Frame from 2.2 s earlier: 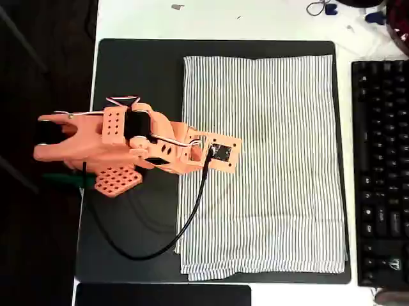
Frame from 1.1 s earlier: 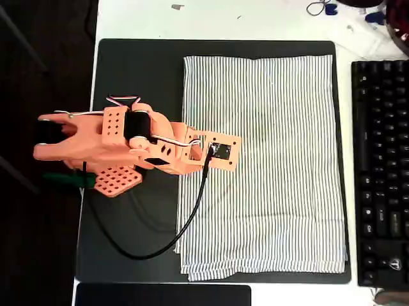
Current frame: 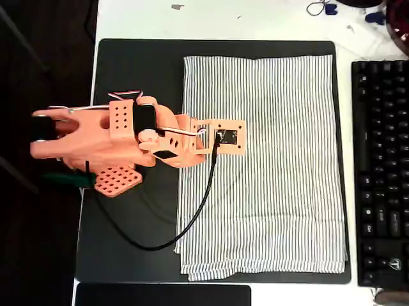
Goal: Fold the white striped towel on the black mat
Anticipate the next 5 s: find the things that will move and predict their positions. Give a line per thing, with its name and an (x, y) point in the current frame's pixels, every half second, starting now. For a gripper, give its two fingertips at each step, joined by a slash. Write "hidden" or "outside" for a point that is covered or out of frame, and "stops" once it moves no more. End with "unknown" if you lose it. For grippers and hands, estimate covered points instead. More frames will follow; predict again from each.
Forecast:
white striped towel: (261, 166) (261, 166) (261, 166) (261, 166) (261, 166) (261, 166) (262, 168) (263, 179) (263, 202) (263, 216) (260, 222)
orange robot gripper: (201, 149)/(201, 143) (207, 129)/(206, 120) (223, 98)/(221, 80) (249, 69)/(248, 44) (259, 73)/(258, 47) (262, 70)/(262, 60) (265, 67)/(265, 61) (282, 80)/(282, 74) (286, 139)/(287, 133) (280, 196)/(282, 191) (263, 234)/(269, 219)

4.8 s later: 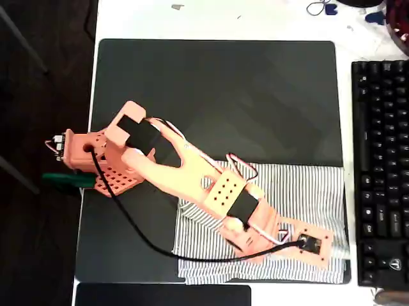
white striped towel: (262, 222) (259, 222) (259, 222) (259, 222) (259, 222) (259, 222) (260, 223) (255, 219) (239, 215) (242, 216) (263, 219)
orange robot gripper: (276, 229)/(278, 223) (251, 231)/(258, 211) (229, 213)/(237, 193) (204, 198)/(214, 180) (189, 194)/(204, 178) (176, 203)/(198, 194) (182, 211)/(201, 206) (187, 207)/(197, 204) (177, 201)/(184, 200) (201, 204)/(208, 202) (266, 209)/(277, 205)

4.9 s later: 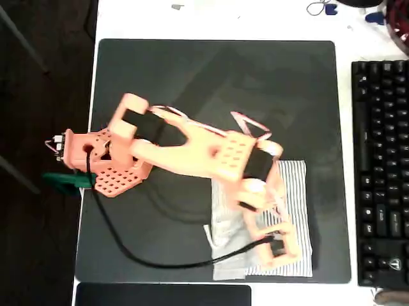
orange robot gripper: (259, 208)/(265, 206) (297, 212)/(323, 202) (288, 186)/(305, 166) (254, 172)/(265, 157) (220, 159)/(225, 149) (197, 151)/(198, 145) (195, 152)/(196, 146) stops

